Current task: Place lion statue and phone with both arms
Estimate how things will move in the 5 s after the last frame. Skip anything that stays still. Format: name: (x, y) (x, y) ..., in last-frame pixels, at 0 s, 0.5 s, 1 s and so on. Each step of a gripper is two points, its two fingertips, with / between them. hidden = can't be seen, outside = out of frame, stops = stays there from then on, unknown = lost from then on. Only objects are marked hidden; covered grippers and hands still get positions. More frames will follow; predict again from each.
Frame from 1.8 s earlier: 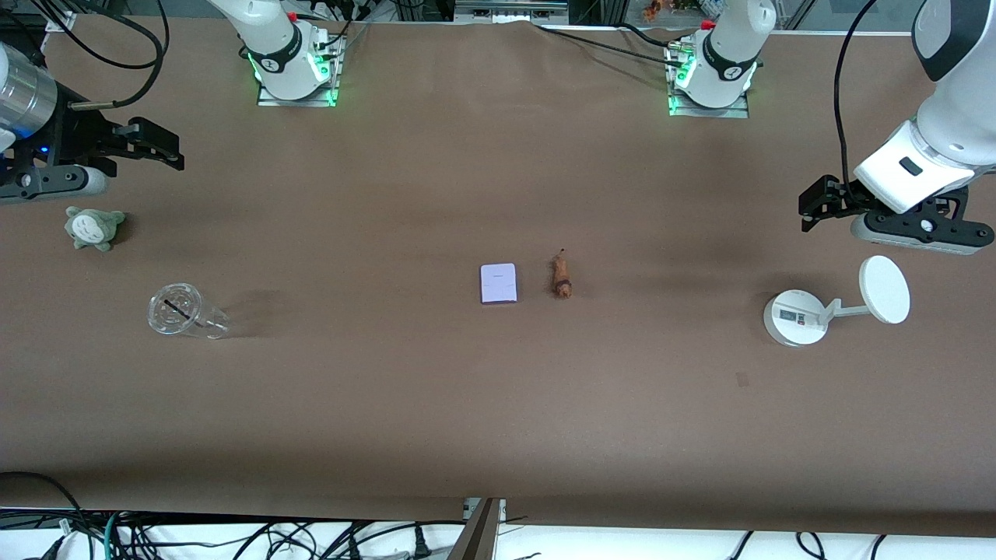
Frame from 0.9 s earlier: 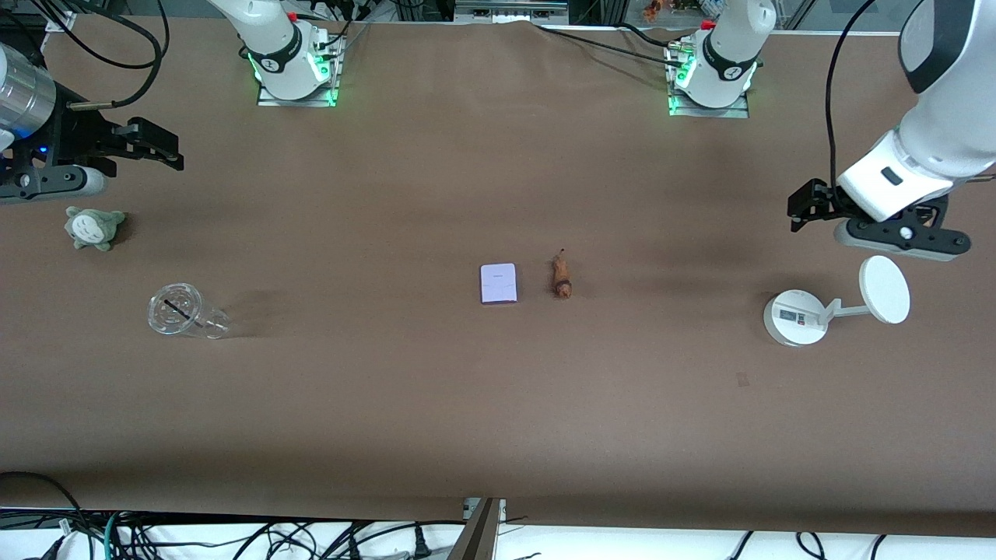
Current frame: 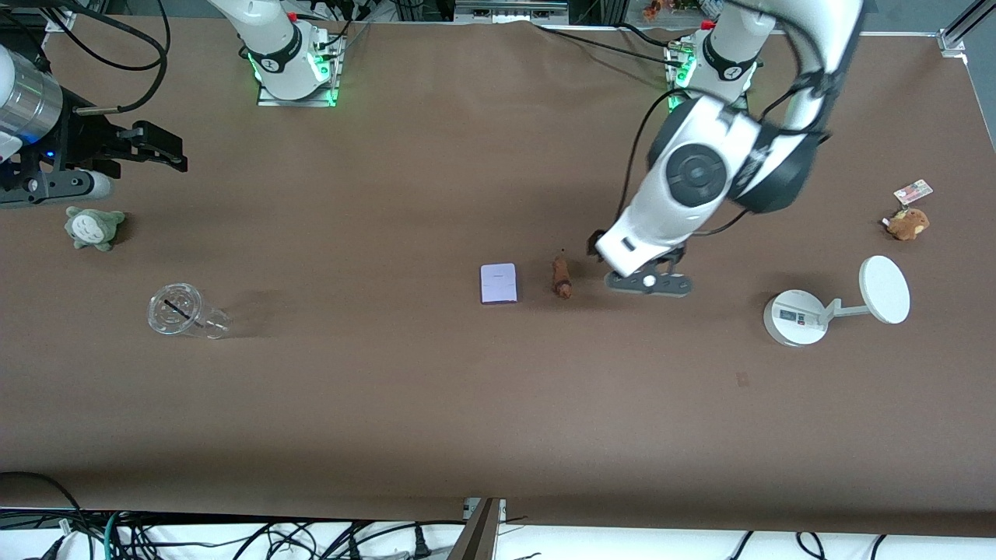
small brown lion statue: (562, 275) hidden hidden hidden hidden hidden hidden (725, 310) stops
robot's left gripper: (603, 255)/(651, 260) (557, 281)/(599, 287) (543, 281)/(582, 287) (554, 285)/(570, 287) (641, 291)/(658, 295) (717, 311)/(734, 315) (715, 316)/(731, 320) (713, 316)/(753, 326) (764, 285)/(818, 296) (822, 247)/(887, 254) (818, 222)/(880, 222)
robot's right gripper: (123, 172)/(184, 167) (123, 173)/(184, 167) (125, 173)/(186, 167) (126, 174)/(186, 168) (130, 180)/(192, 174) (216, 212)/(274, 202) (314, 250)/(366, 243) (394, 276)/(441, 273) (443, 284)/(485, 281) (463, 283)/(502, 280) (472, 277)/(511, 274)

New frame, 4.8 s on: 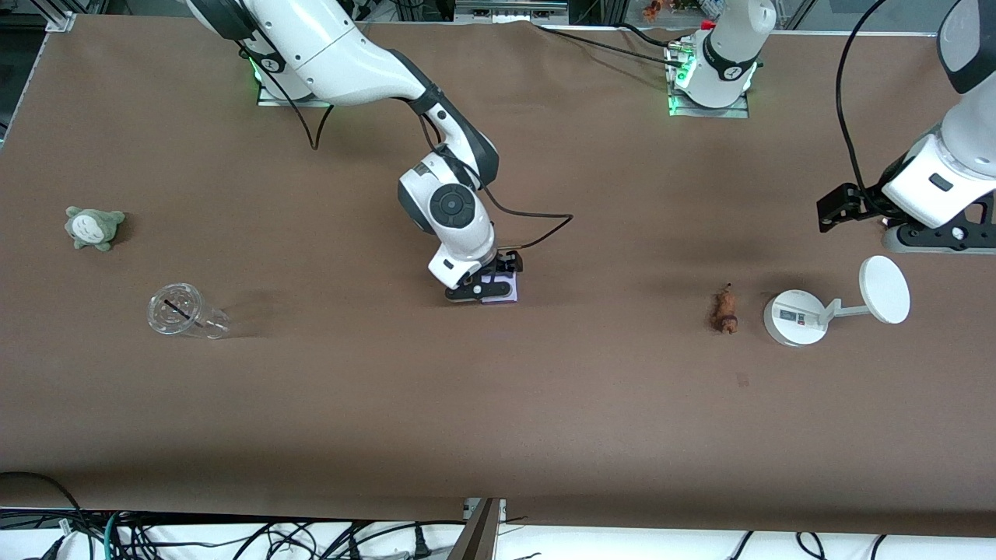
robot's right gripper: (469, 279)/(508, 275) (476, 280)/(515, 277) (480, 280)/(519, 278) (480, 289)/(519, 290) (479, 299)/(518, 304) (467, 296)/(504, 306) (469, 295)/(504, 313) (467, 281)/(497, 306) (481, 275)/(512, 300) stops

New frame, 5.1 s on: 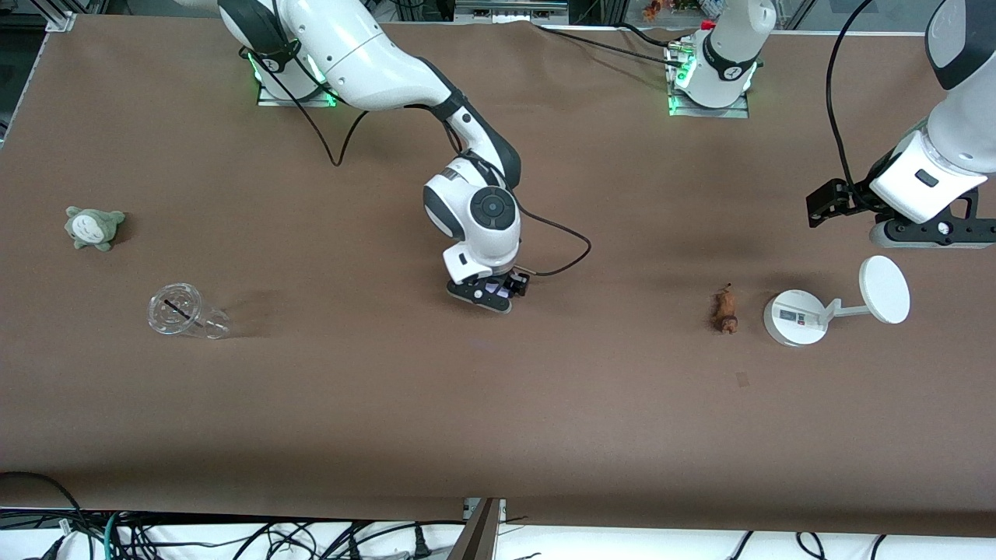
lavender folded phone: (496, 282) (416, 290) (349, 297) (307, 302) (288, 308) (276, 310) stops
robot's right gripper: (476, 282)/(509, 294) (393, 289)/(433, 287) (311, 291)/(352, 282) (285, 310)/(322, 299) (273, 312)/(308, 302) (256, 314)/(291, 308) (253, 315)/(292, 311) (251, 290)/(296, 289) (187, 198)/(242, 199) (165, 163)/(224, 163) (152, 157)/(210, 159)

